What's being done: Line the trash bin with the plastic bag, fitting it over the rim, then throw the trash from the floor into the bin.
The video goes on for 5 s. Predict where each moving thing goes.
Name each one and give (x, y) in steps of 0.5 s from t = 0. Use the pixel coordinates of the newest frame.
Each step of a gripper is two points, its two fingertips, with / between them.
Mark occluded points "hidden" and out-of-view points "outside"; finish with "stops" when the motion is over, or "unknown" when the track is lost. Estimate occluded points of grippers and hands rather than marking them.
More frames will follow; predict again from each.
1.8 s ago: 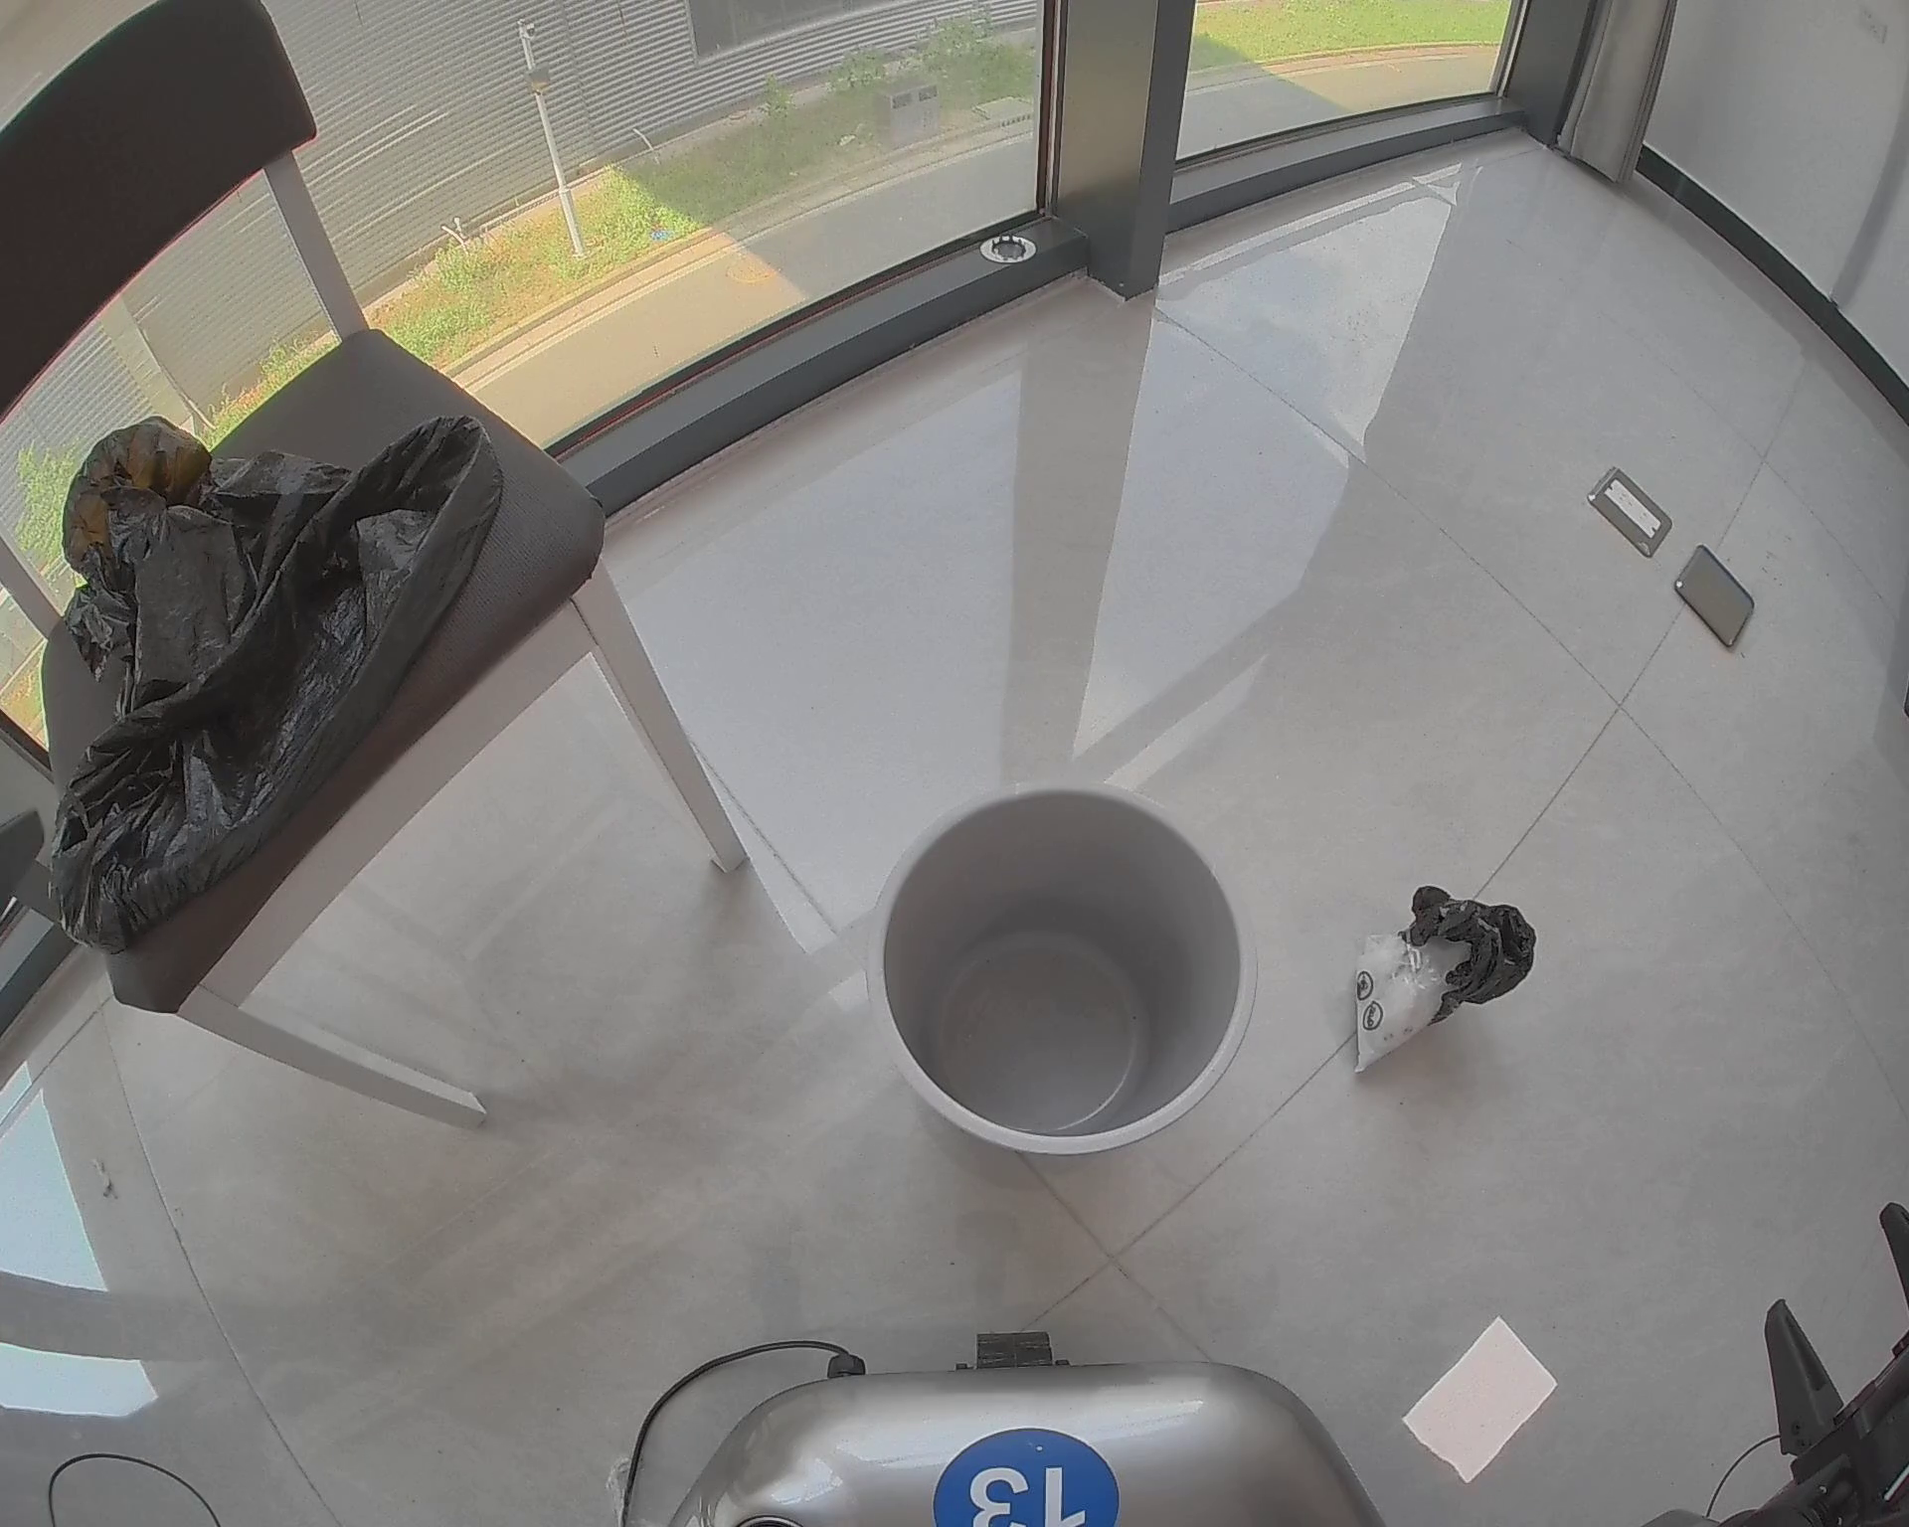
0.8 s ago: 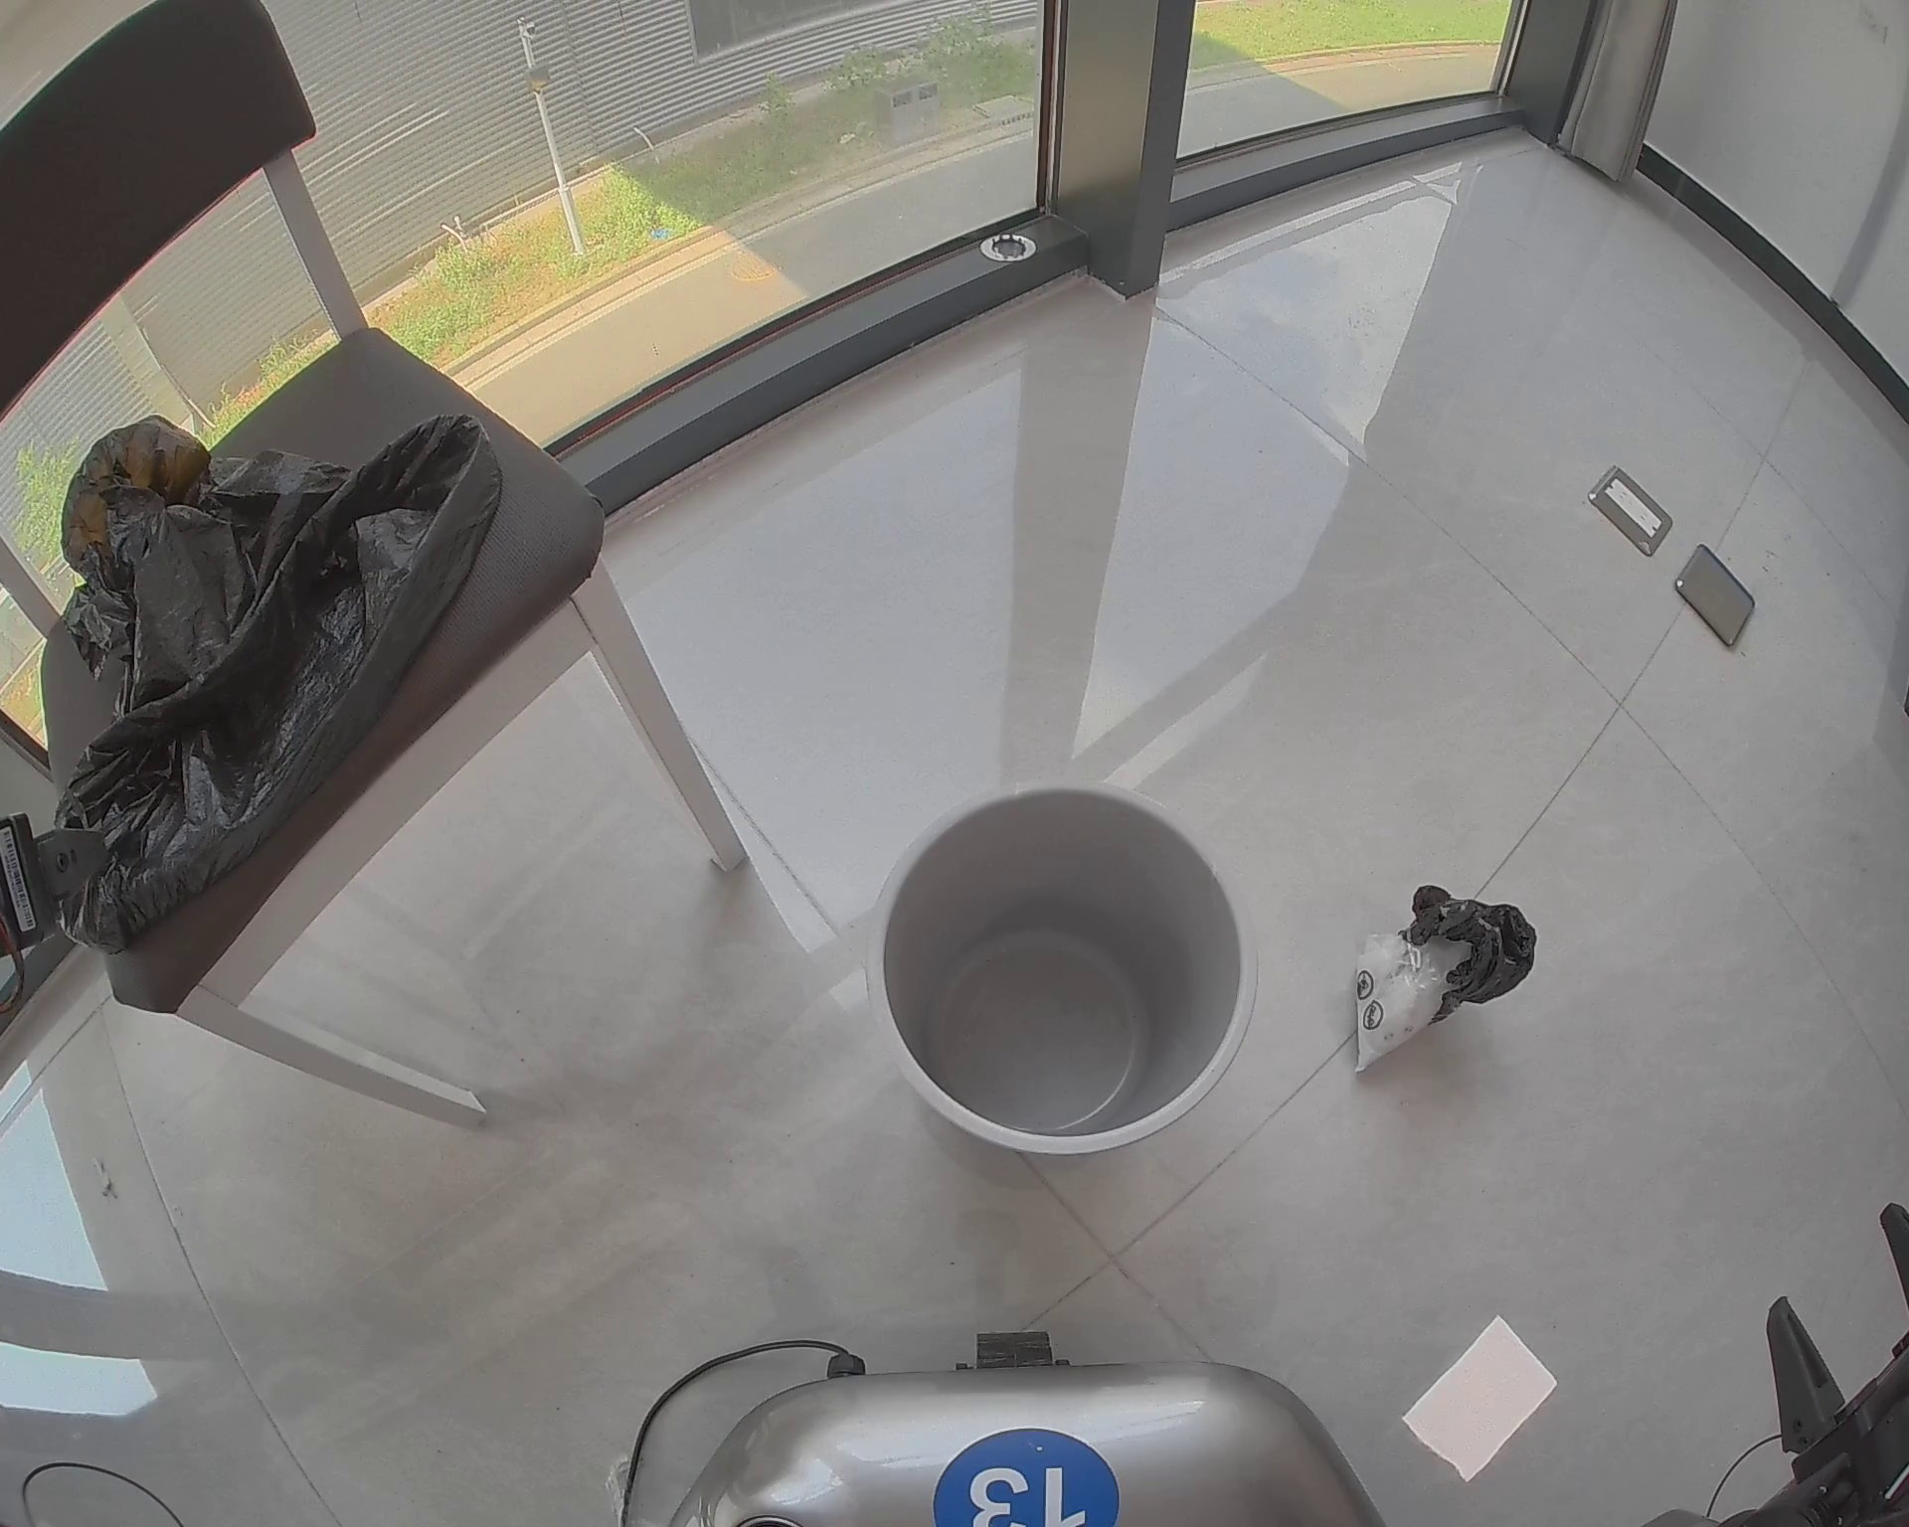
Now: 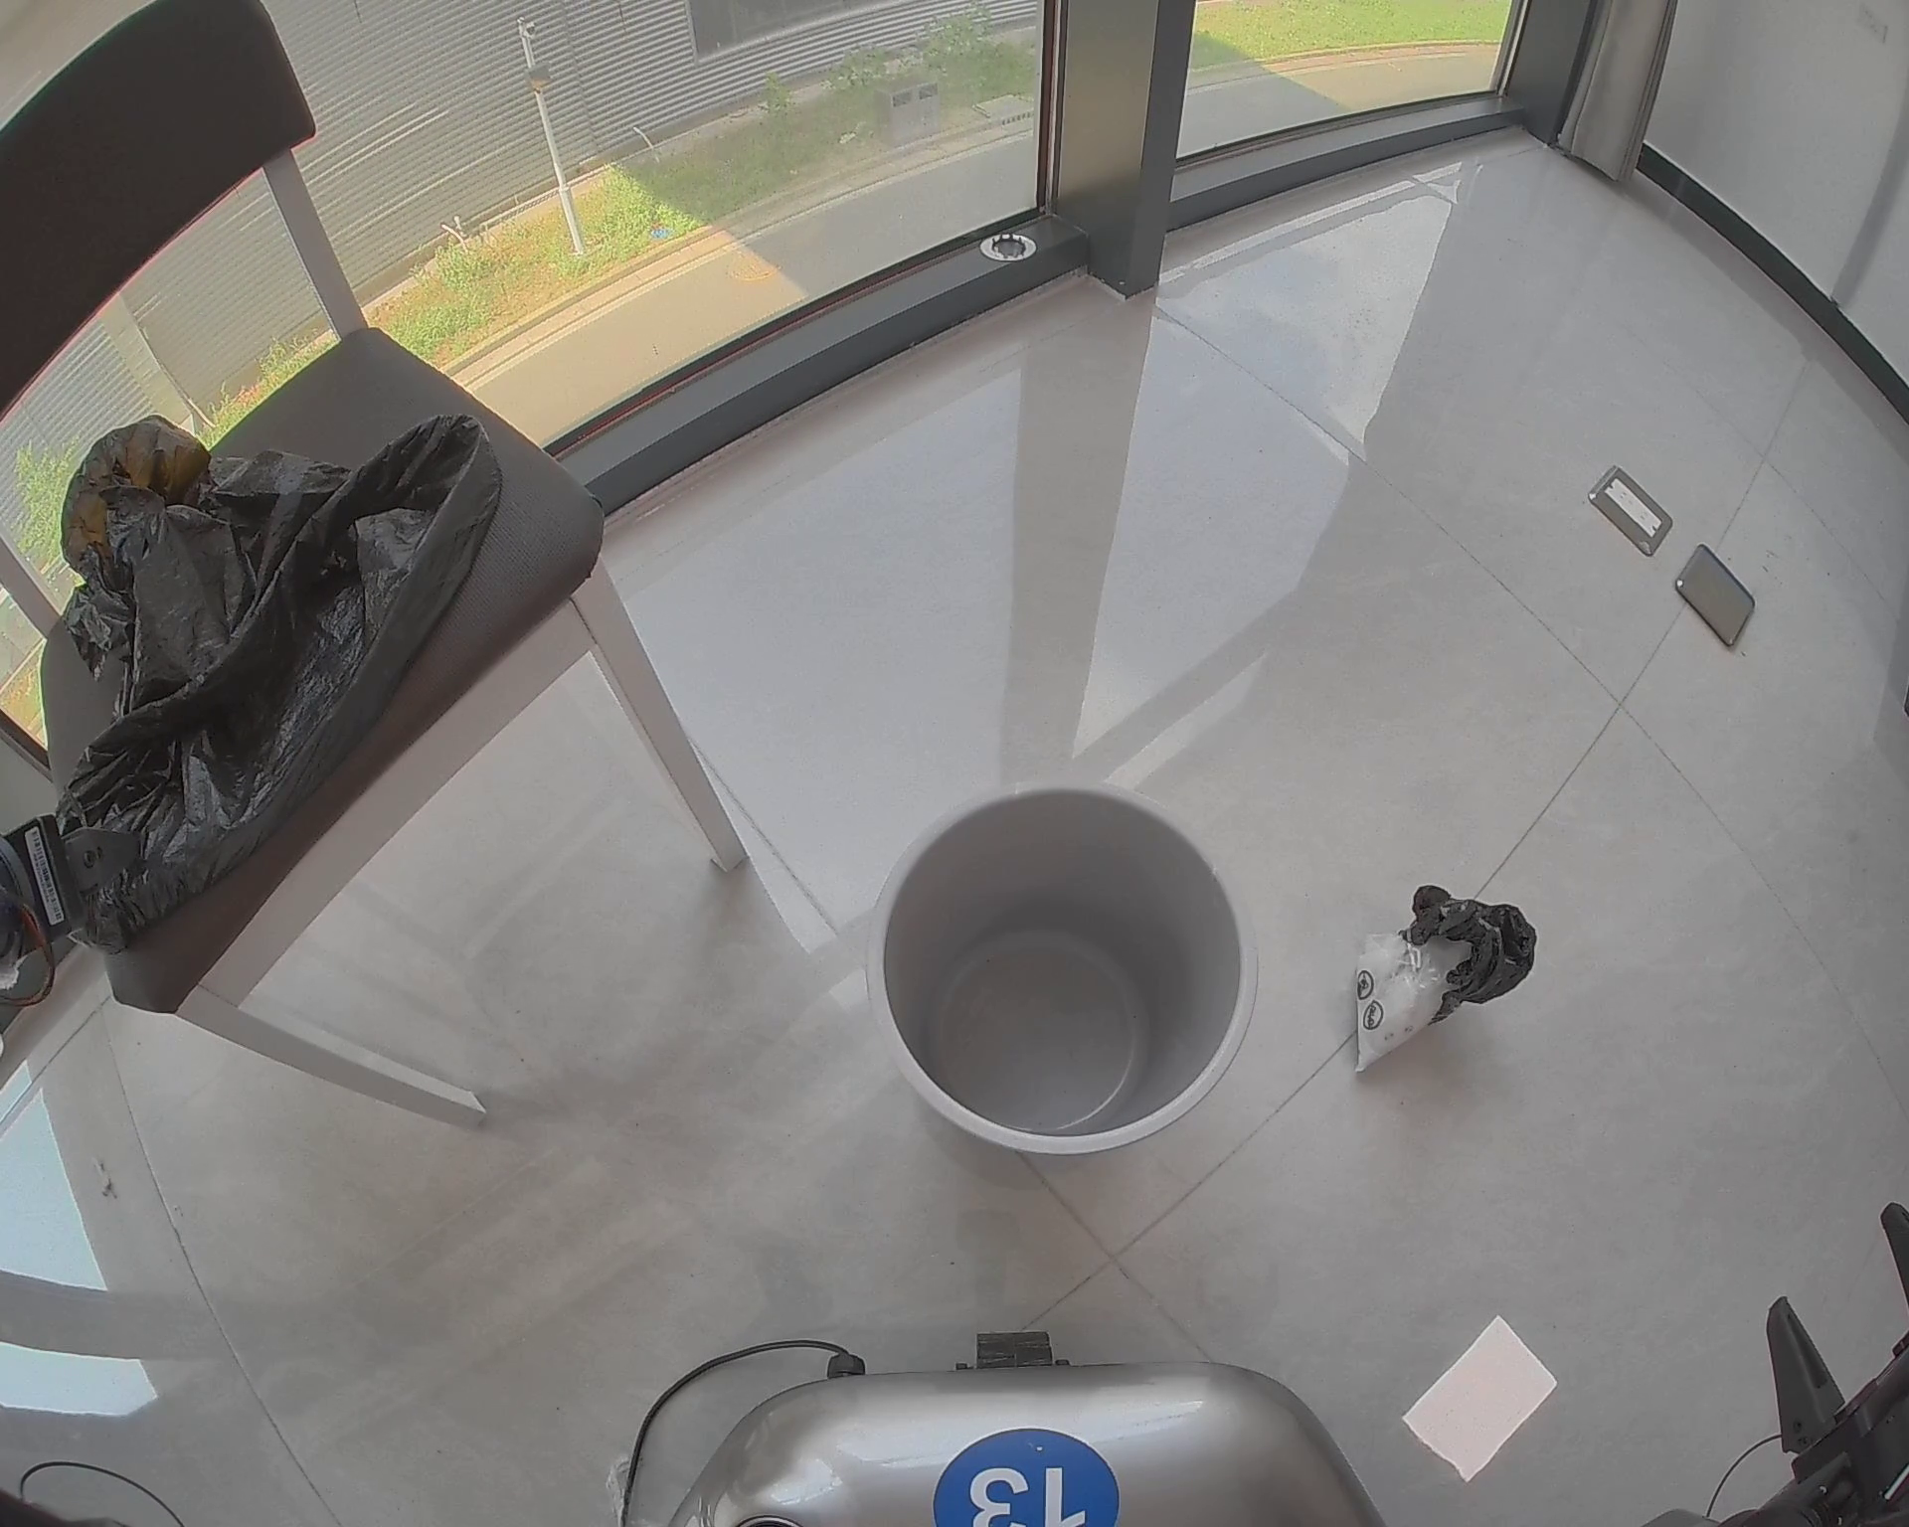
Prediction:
black plastic bag: (257, 650) (257, 653) (257, 653) (266, 628) (285, 602) (321, 695) (370, 982) (341, 660) (350, 570) (360, 528) (374, 417)
robot's left gripper: (28, 907)/(130, 858) (45, 897)/(139, 849) (101, 898)/(105, 896) (69, 814)/(73, 810) (80, 785)/(84, 780) (4, 615)/(3, 611) outside outside (23, 97)/(21, 87) outside outside
robot's right gripper: (1787, 1296)/(1889, 1212) (1787, 1296)/(1890, 1212) (1788, 1295)/(1890, 1212) (1788, 1295)/(1890, 1212) (1785, 1299)/(1888, 1212) (1773, 1313)/(1882, 1213) (1804, 1299)/(1905, 1192) (1825, 1213)/(1904, 1115) (1695, 1032)/(1781, 986) (1330, 821)/(1449, 821) (997, 725)/(1138, 759)

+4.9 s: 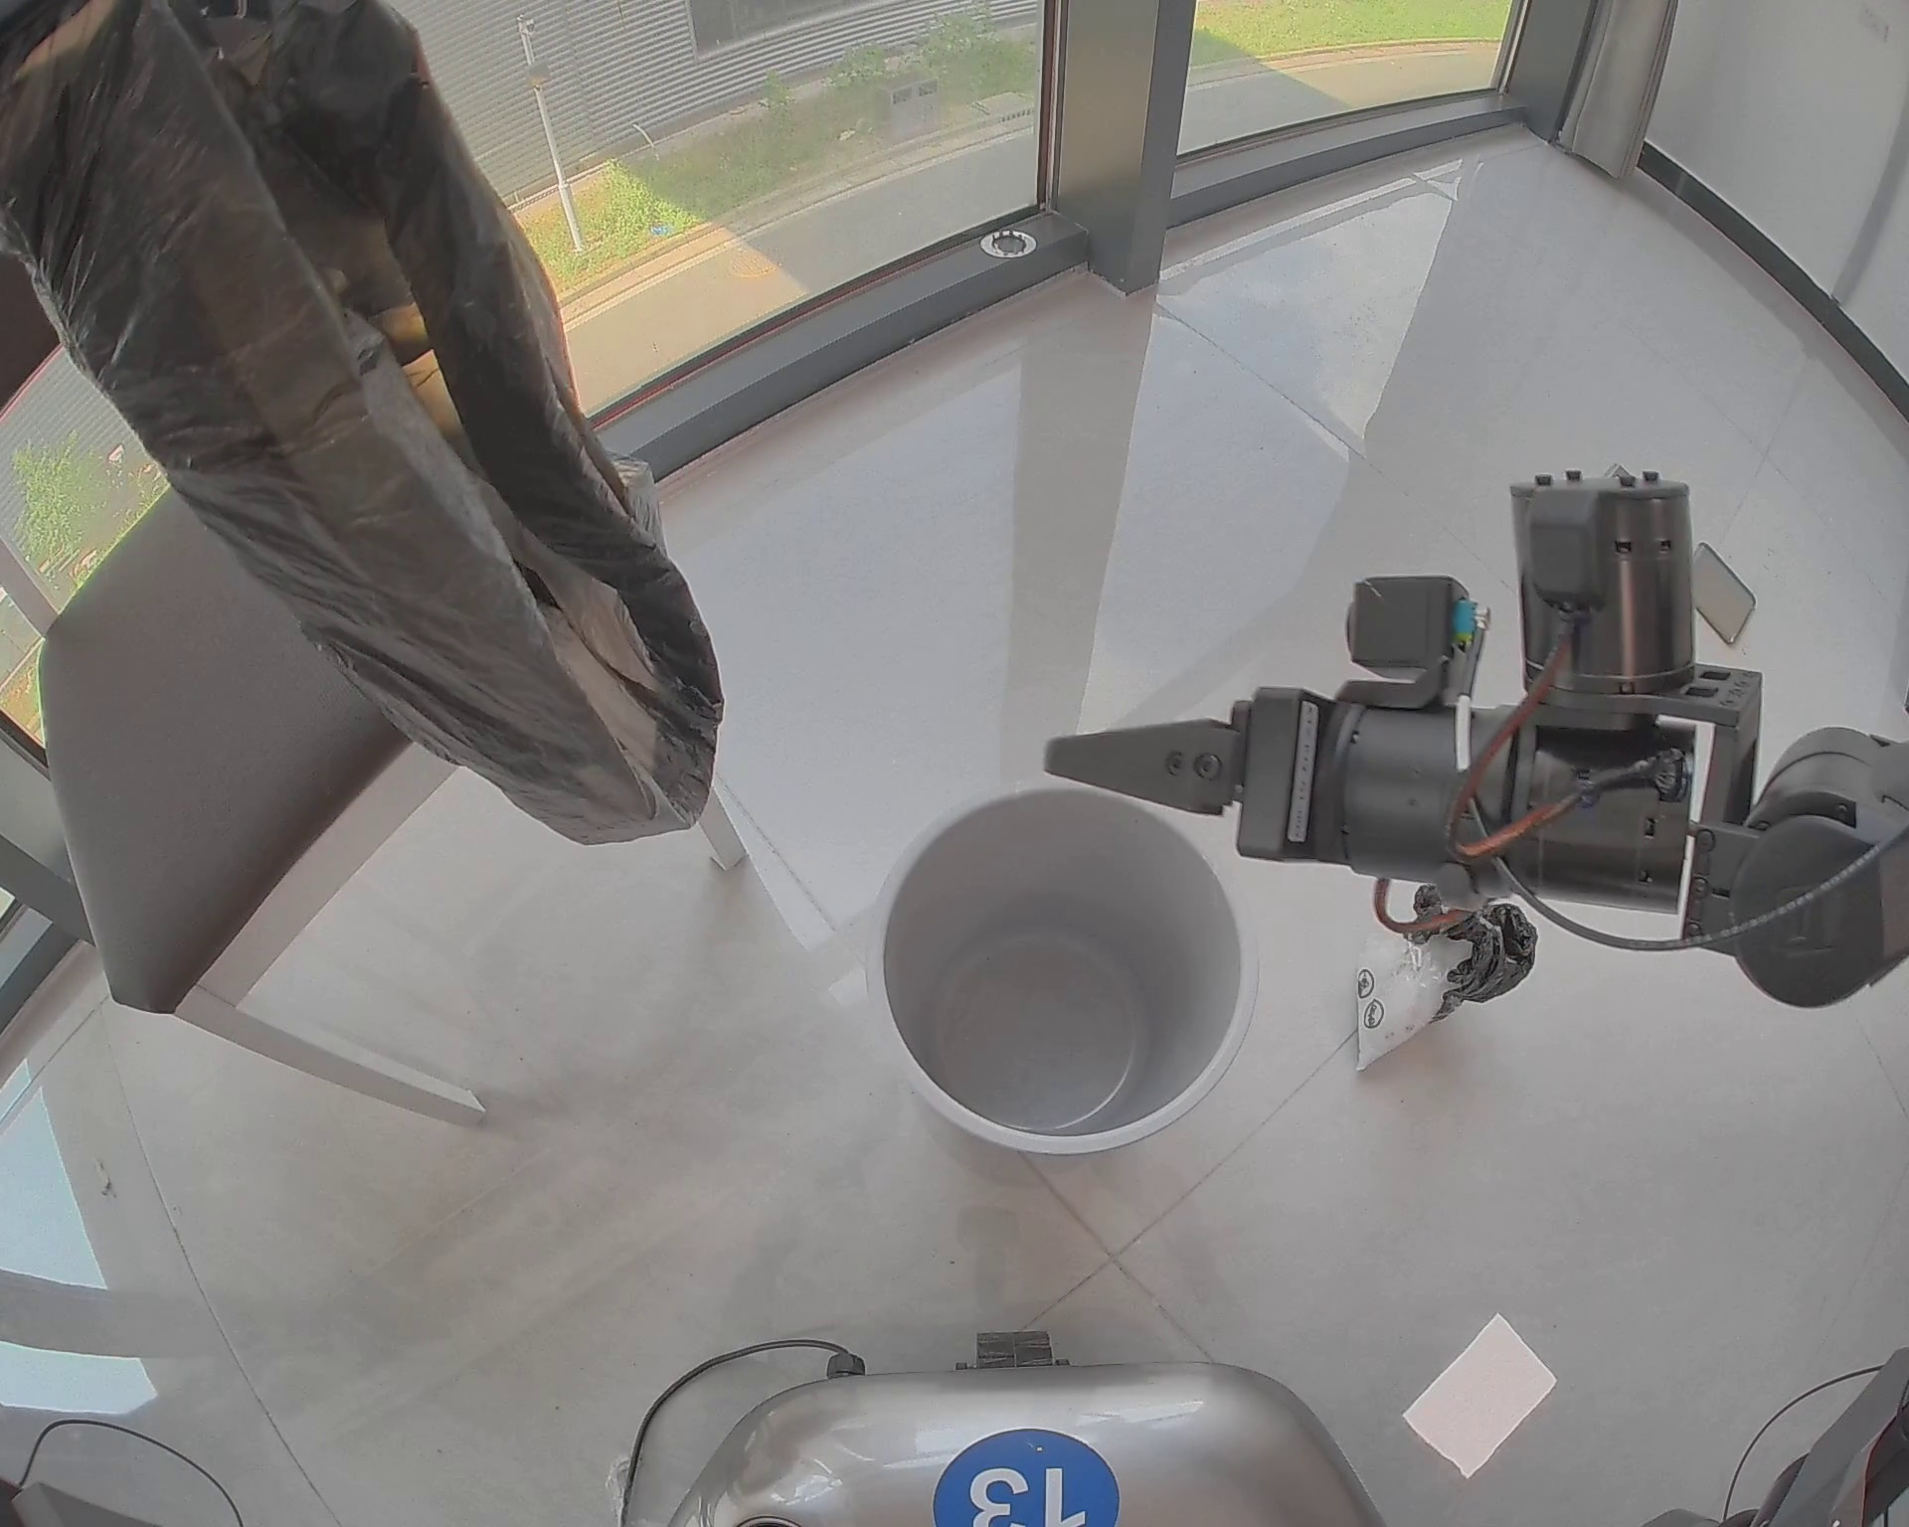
black plastic bag: (370, 417) (389, 417) (408, 417) (421, 437) (419, 441) (406, 438) (391, 433) (459, 473) (752, 626) (1005, 796) (1101, 859)
robot's left gripper: outside outside outside outside outside outside outside outside (417, 119)/(417, 105) (713, 488)/(722, 487) (847, 610)/(857, 611)
robot's right gripper: (1053, 749)/(1192, 776) (828, 735)/(983, 768) (747, 771)/(910, 795) (686, 768)/(851, 790) (645, 774)/(808, 802) (562, 797)/(728, 818) (641, 811)/(649, 812) (728, 826)/(736, 827) (1152, 868)/(1158, 867) (1330, 908)/(1335, 907) (1394, 944)/(1399, 942)

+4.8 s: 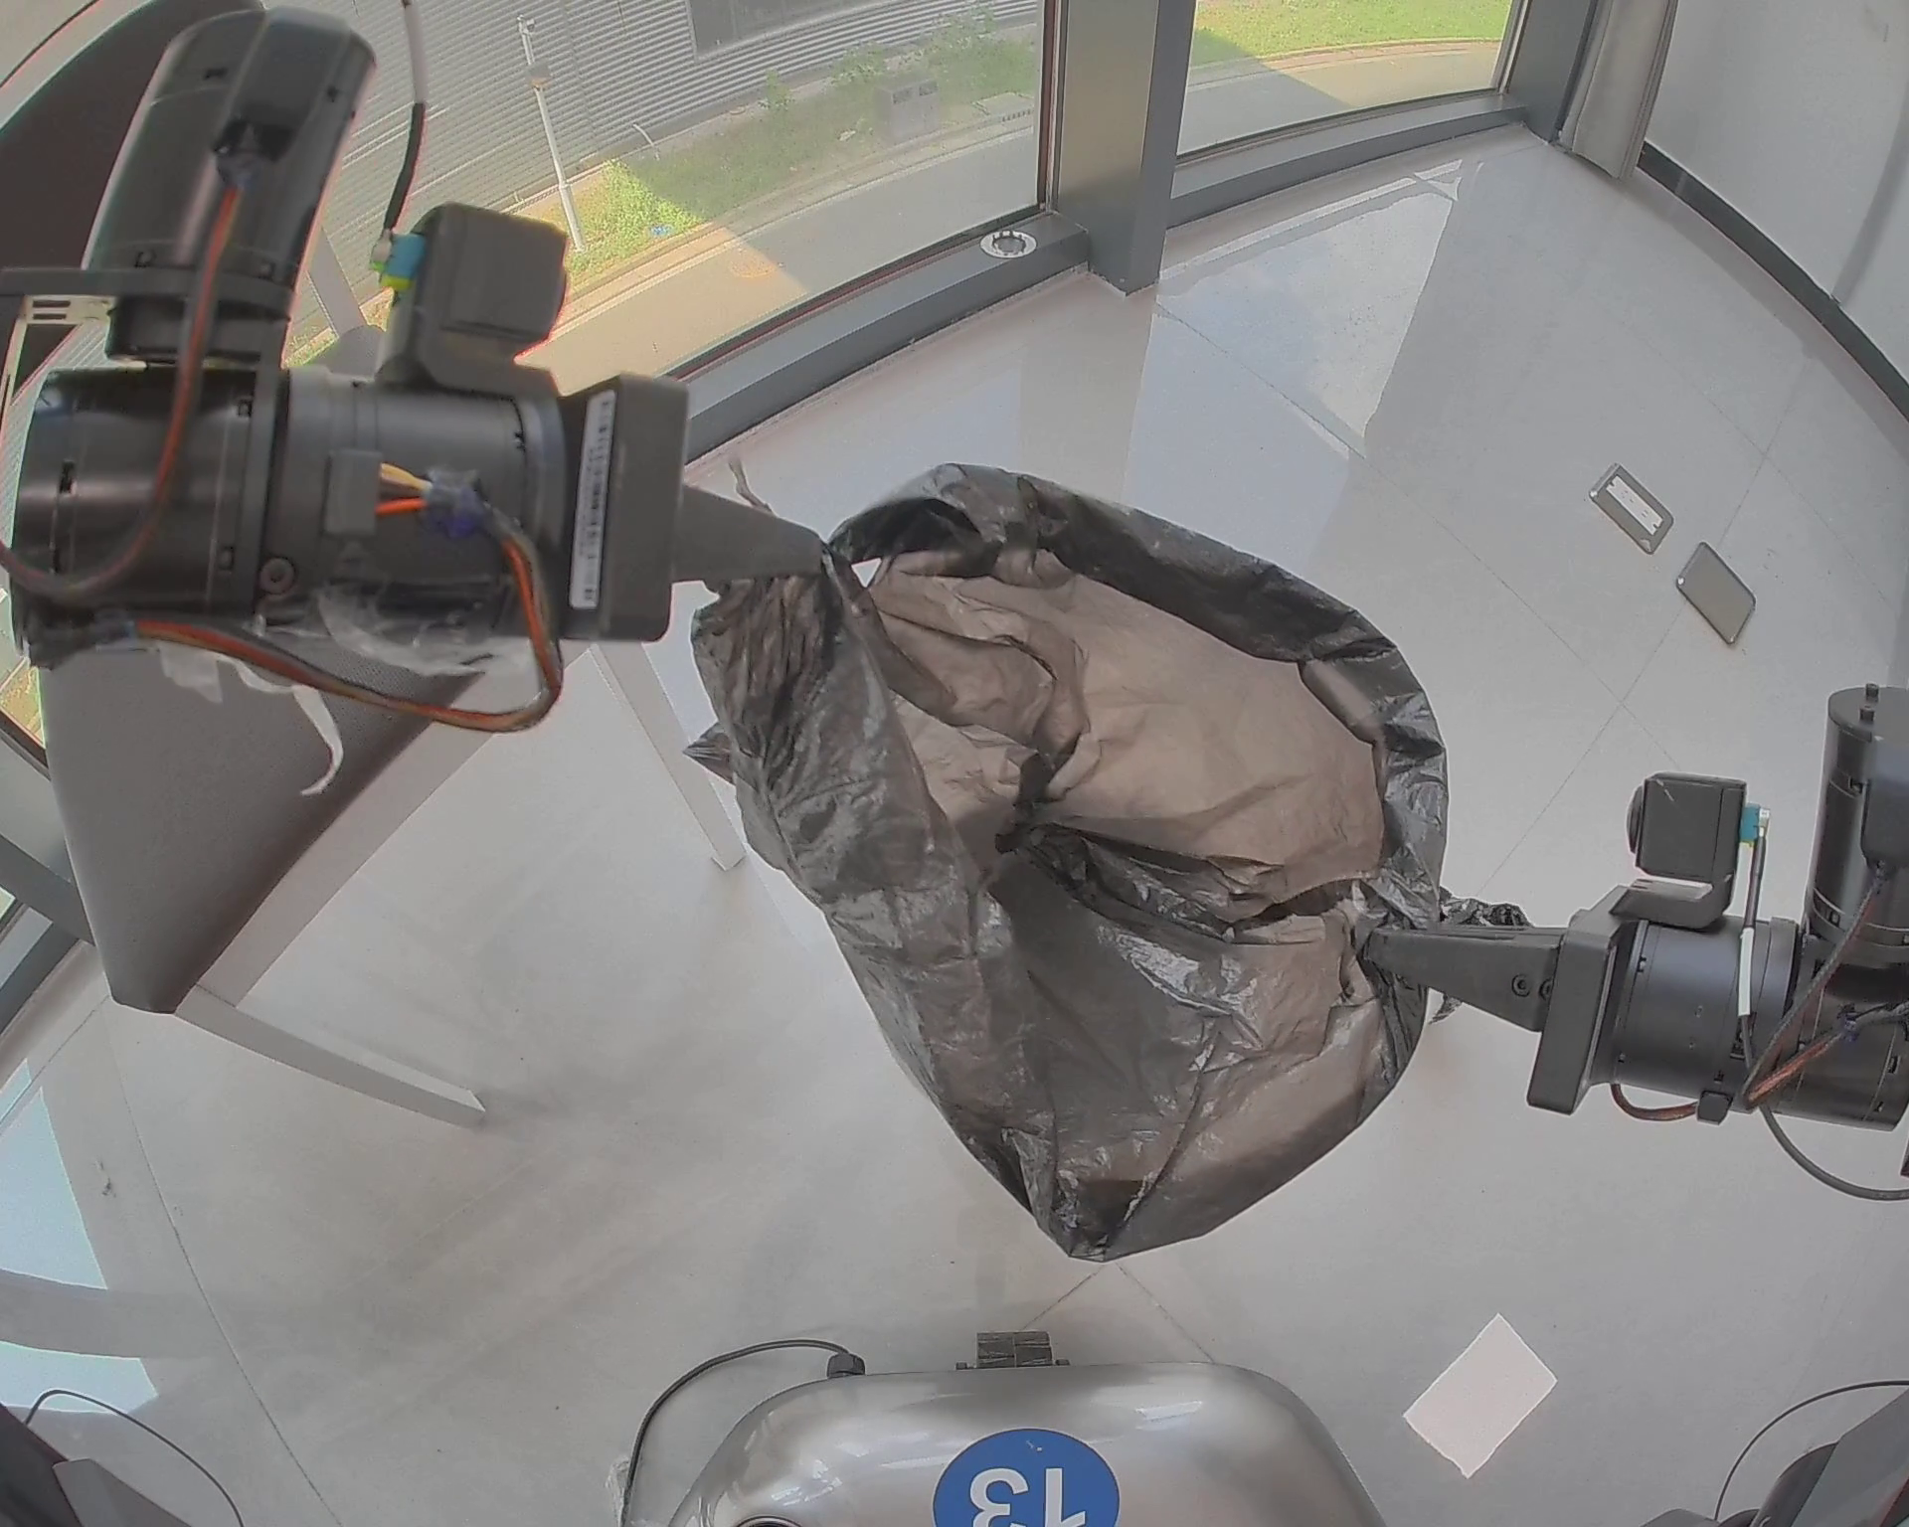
black plastic bag: (1080, 841) (1134, 886) (1213, 921) (1224, 937) (1139, 923) (1118, 916) (1118, 913) (1163, 913) (1150, 938) (1113, 948) (1089, 957)
robot's left gripper: (810, 563)/(819, 563) (935, 619)/(945, 619) (1109, 711)/(1119, 710) (1080, 766)/(1088, 765) (917, 779)/(925, 777) (874, 781)/(881, 781) (917, 802)/(924, 803) (987, 804)/(994, 804) (968, 858)/(975, 859) (914, 843)/(921, 843) (949, 838)/(956, 837)
robot's right gripper: (1379, 941)/(1384, 940) (1395, 976)/(1400, 974) (1413, 996)/(1418, 995) (1422, 980)/(1427, 979) (1339, 928)/(1345, 926) (1295, 913)/(1301, 911) (1302, 903)/(1307, 901) (1353, 908)/(1358, 907) (1343, 961)/(1348, 959) (1310, 961)/(1315, 959) (1307, 955)/(1389, 923)

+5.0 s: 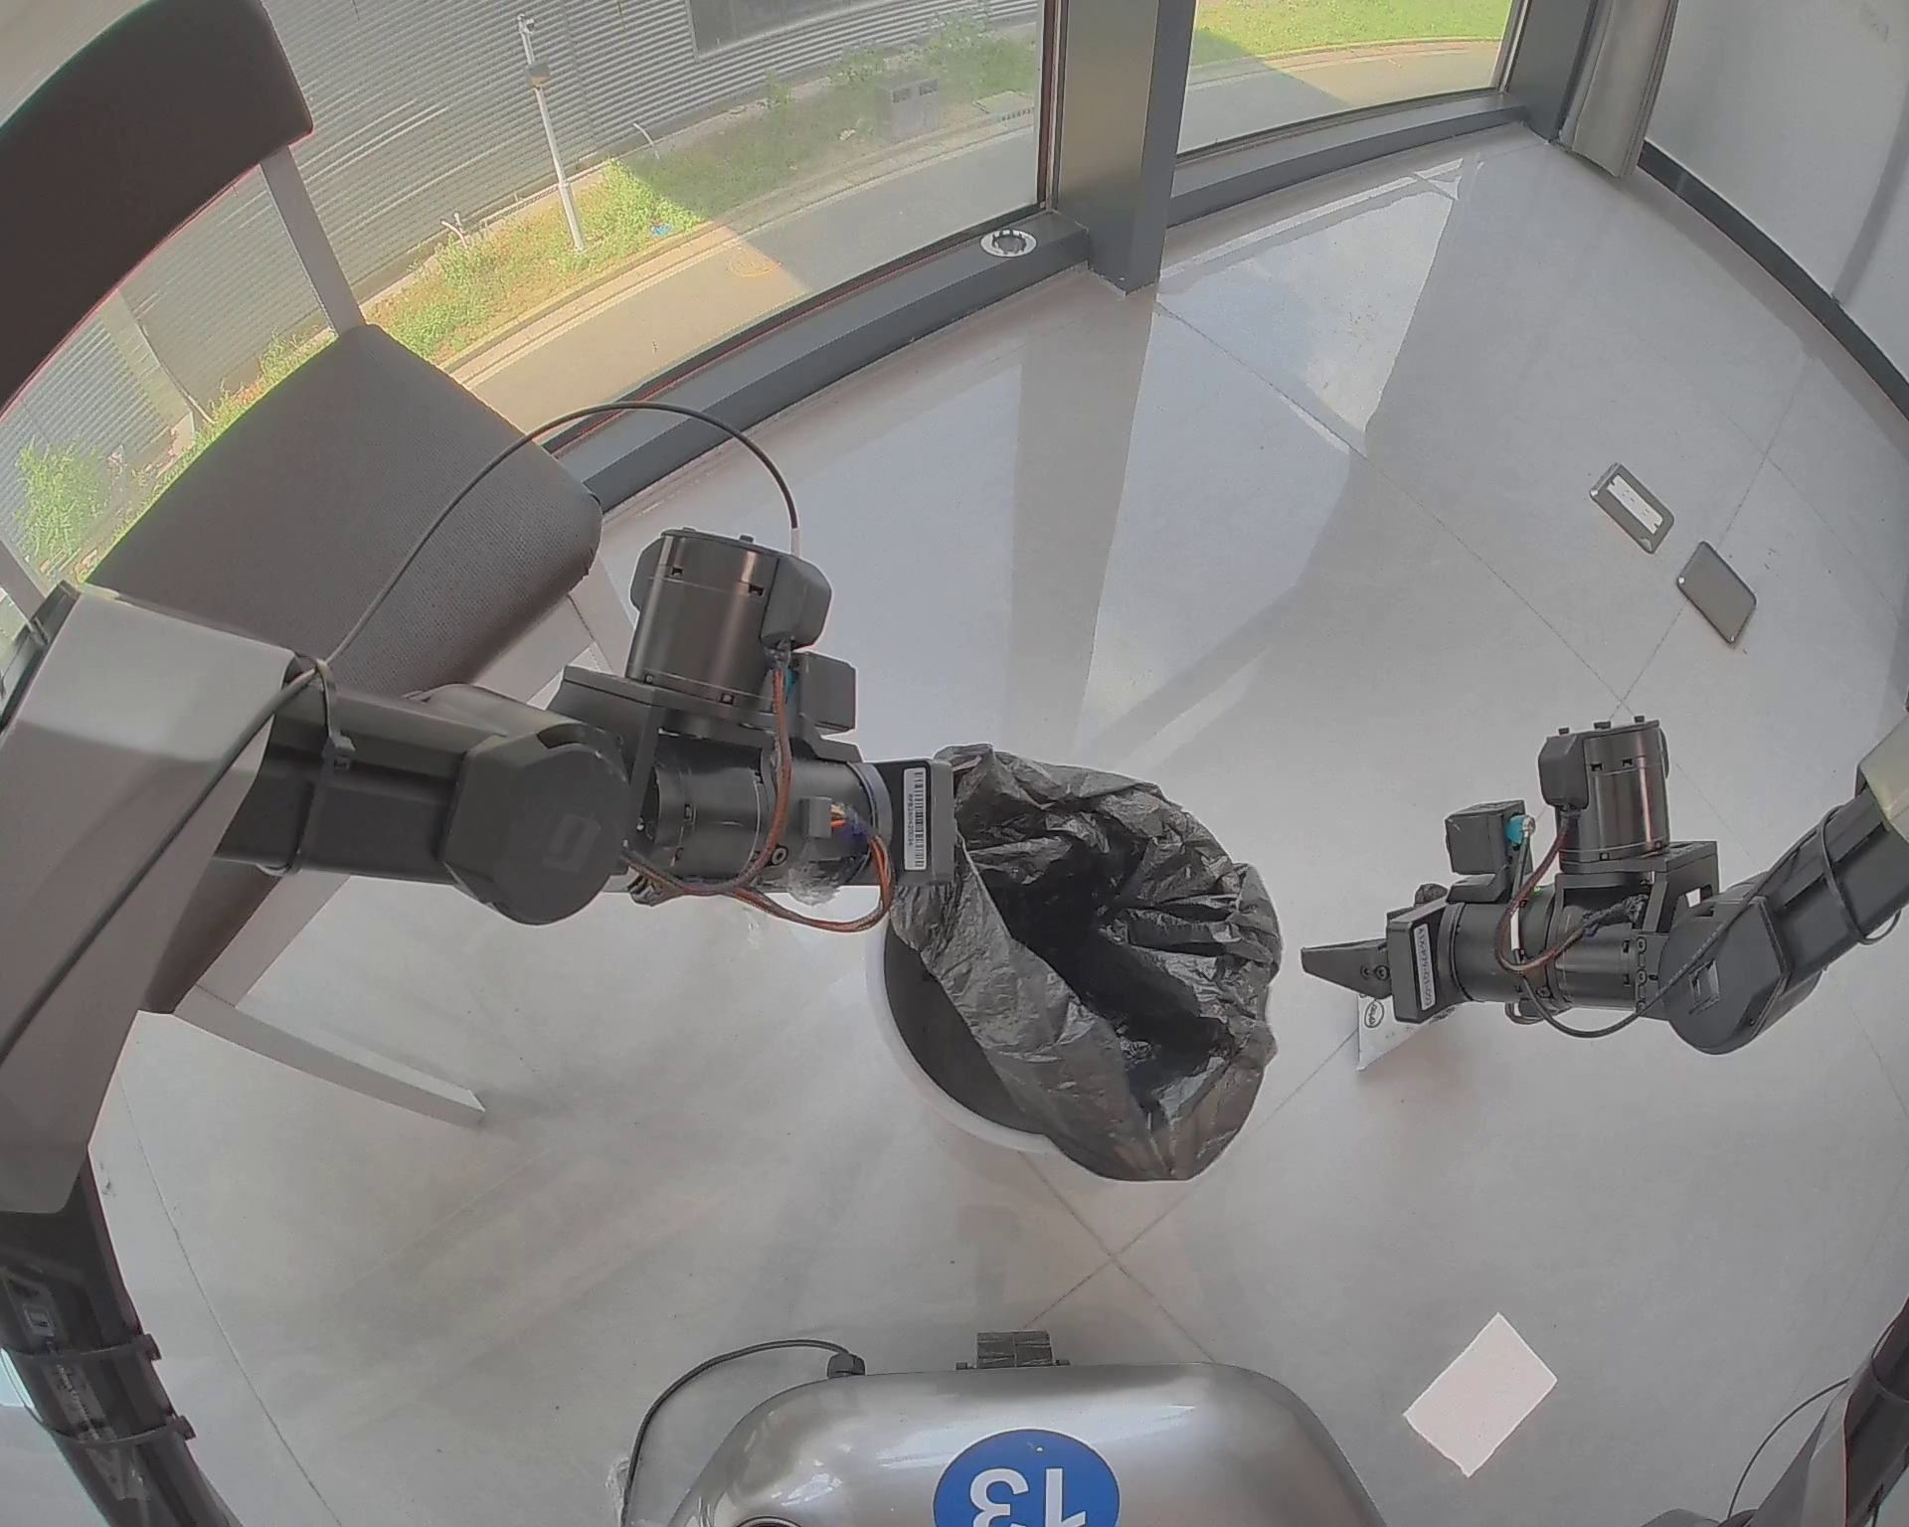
black plastic bag: (1089, 957) (1056, 972) (1038, 966) (1020, 963) (1035, 971) stops
crumpled black and white plastic trash: (1438, 969) (1438, 969) (1438, 969) (1438, 969) (1438, 969) (1438, 969) (1438, 969) (1438, 969) (1438, 969) (1435, 974) (1439, 929)
robot's left gripper: (949, 838)/(956, 837) (871, 885)/(878, 885) (780, 919)/(786, 919) (718, 915)/(725, 915) (666, 902)/(769, 905) (675, 879)/(816, 886) (711, 829)/(861, 841) (683, 782)/(840, 792) (656, 763)/(816, 773) (632, 770)/(792, 782) (625, 759)/(784, 773)
robot's right gripper: (1307, 955)/(1389, 923) (1261, 944)/(1372, 895) (1249, 949)/(1361, 897) (1249, 948)/(1361, 896) (1246, 949)/(1359, 896) (1279, 928)/(1389, 870) (1485, 927)/(1580, 859) (1489, 918)/(1578, 860) (1445, 941)/(1531, 892) (1465, 929)/(1488, 915) (1491, 891)/(1496, 889)

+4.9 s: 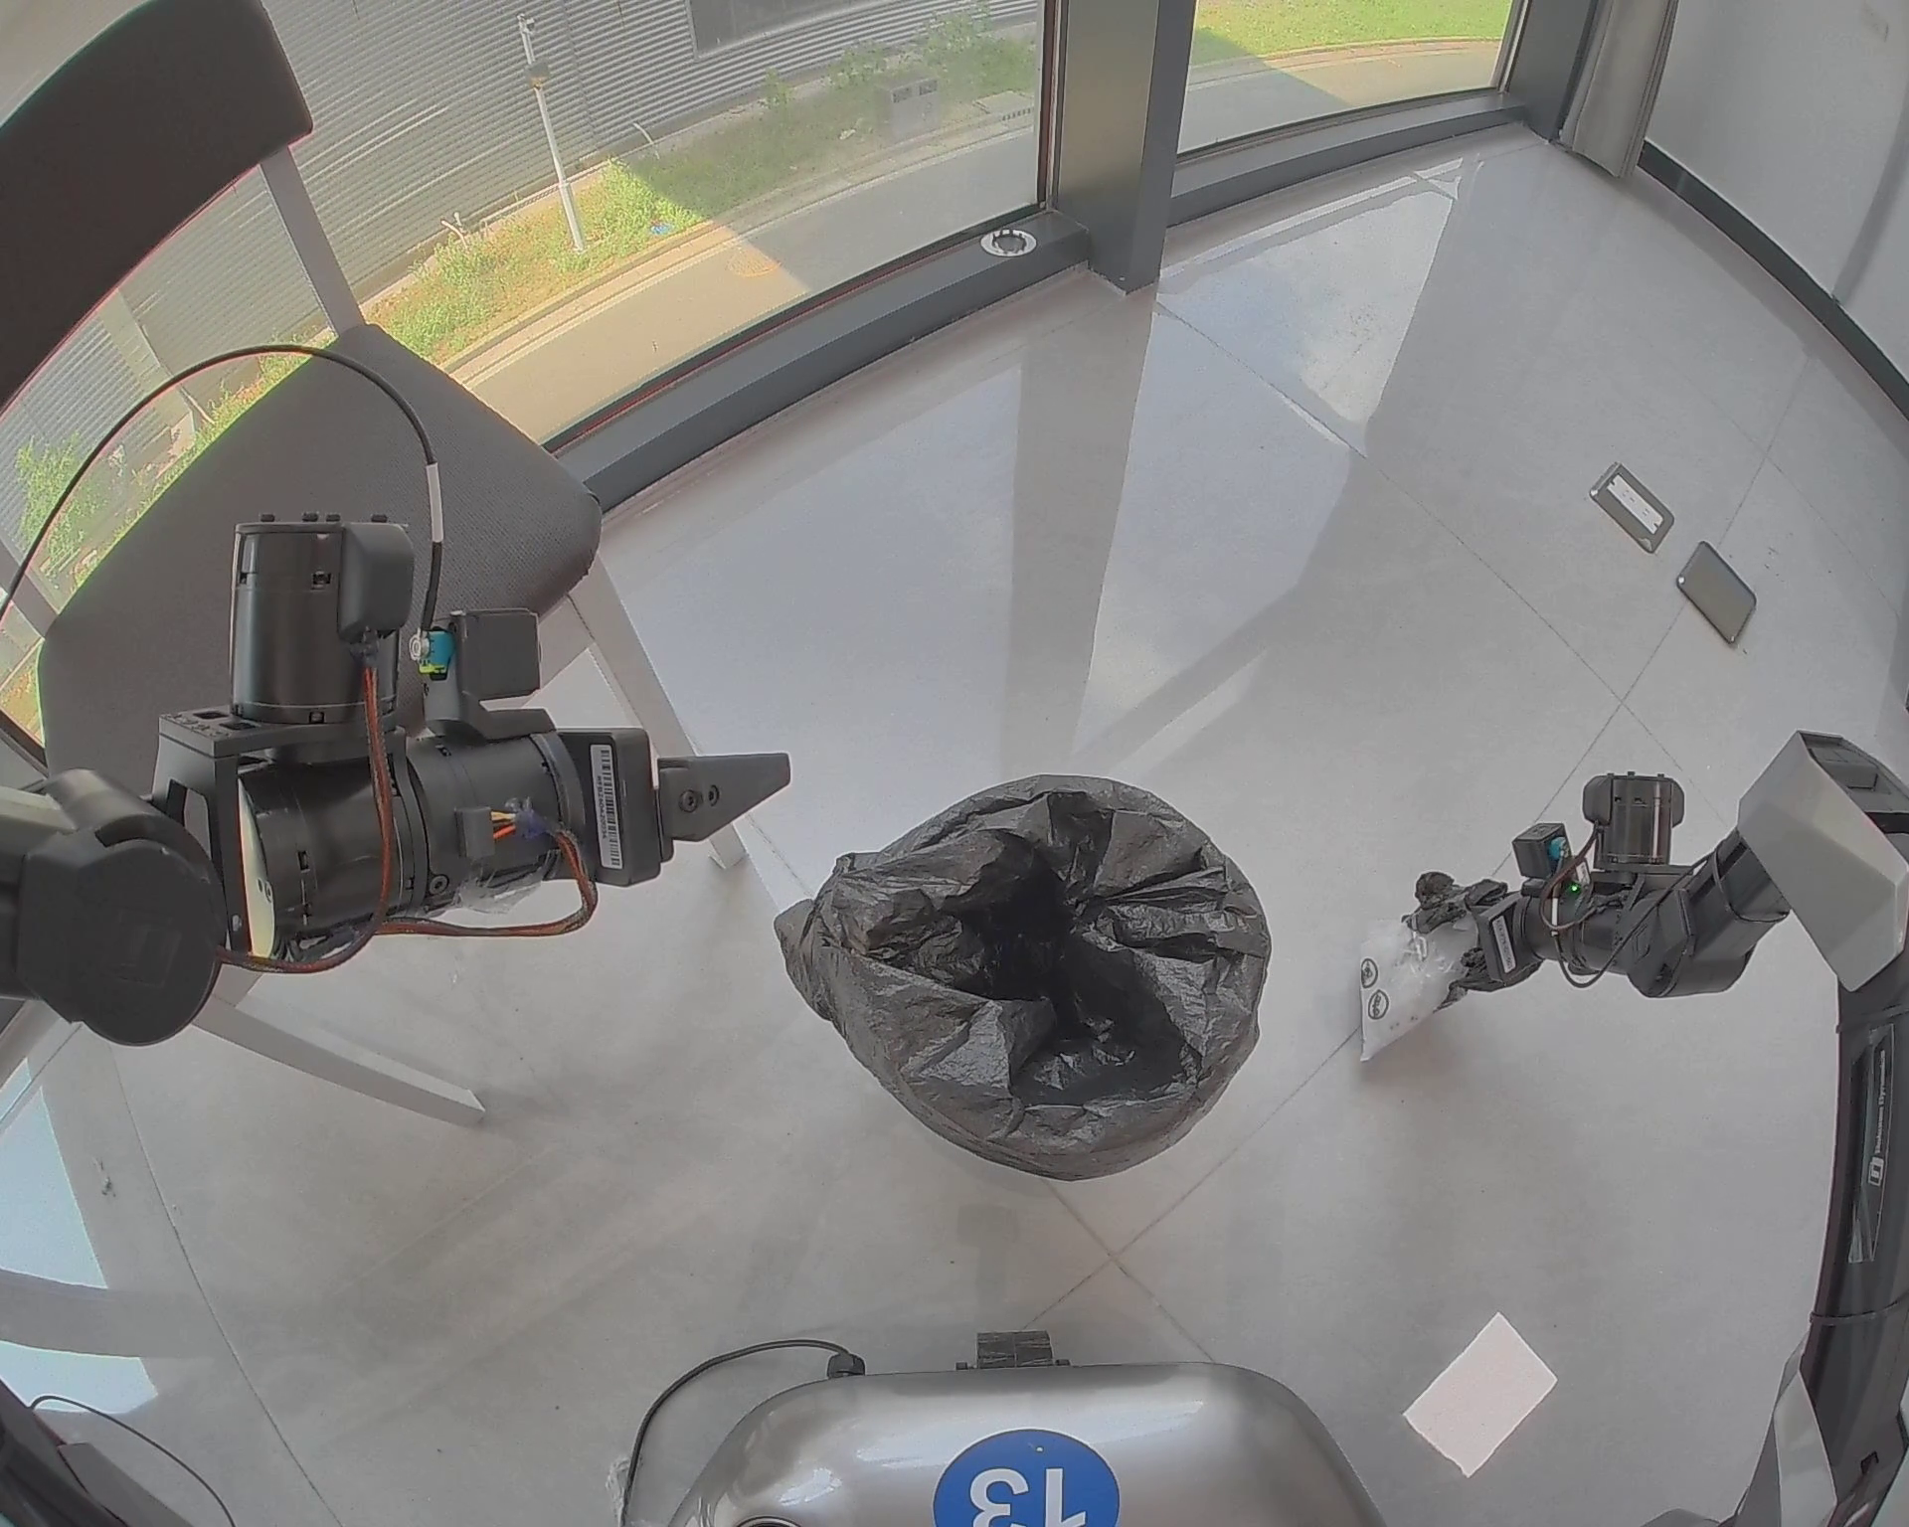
crumpled black and white plastic trash: (1444, 957) (1419, 814) (1371, 742) (1263, 822) (1161, 910) (1124, 910) (1088, 910) (1063, 917) (1044, 929) (1028, 940) (1023, 946)
robot's left gripper: (625, 768)/(784, 779) (596, 718)/(755, 733) (433, 571)/(577, 562) (343, 507)/(481, 485) (299, 482)/(433, 454) (288, 479)/(420, 450) (289, 481)/(421, 451) (298, 499)/(430, 472) (309, 508)/(441, 485) (328, 522)/(461, 503) (344, 534)/(476, 519)
robot's right gripper: (1482, 910)/(1486, 907) (1530, 764)/(1535, 761) (1436, 636)/(1442, 630) (1350, 758)/(1355, 750) (1196, 822)/(1202, 814) (1181, 775)/(1186, 768) (1130, 833)/(1194, 728) (1095, 889)/(1187, 744) (1109, 817)/(1209, 681) (1029, 913)/(1121, 775) (1009, 976)/(1093, 841)

